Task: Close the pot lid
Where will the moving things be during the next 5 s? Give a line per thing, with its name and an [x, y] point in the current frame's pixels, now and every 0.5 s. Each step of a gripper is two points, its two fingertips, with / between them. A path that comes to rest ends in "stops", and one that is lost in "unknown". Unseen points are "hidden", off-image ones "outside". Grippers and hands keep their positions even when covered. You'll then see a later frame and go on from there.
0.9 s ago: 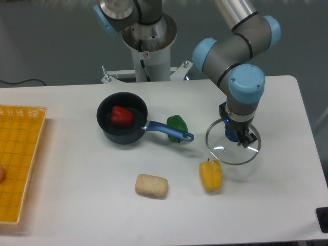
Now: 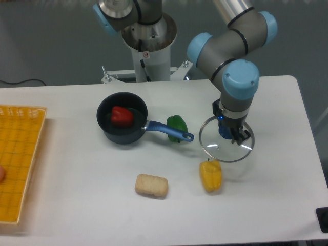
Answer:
glass lid with blue knob: [227, 139] [208, 137] [187, 133] [163, 129] [147, 124] [133, 119] [126, 114] [124, 113] [122, 112] stops
gripper: [232, 138]/[225, 130] [213, 136]/[206, 128] [192, 130]/[185, 122] [167, 128]/[160, 119] [144, 126]/[138, 118] [132, 119]/[126, 111] [128, 113]/[123, 105] [124, 112]/[119, 104] stops

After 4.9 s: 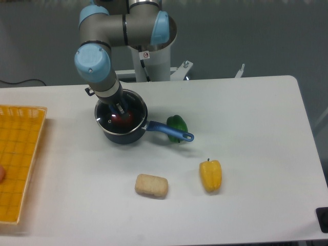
gripper: [122, 112]/[117, 104] [123, 113]/[118, 104] [123, 113]/[118, 104] [123, 114]/[118, 105] [124, 114]/[118, 105] [124, 116]/[117, 103] [125, 118]/[114, 101] [126, 121]/[113, 100] [153, 123]/[136, 101] [218, 108]/[203, 85] [257, 90]/[243, 67]

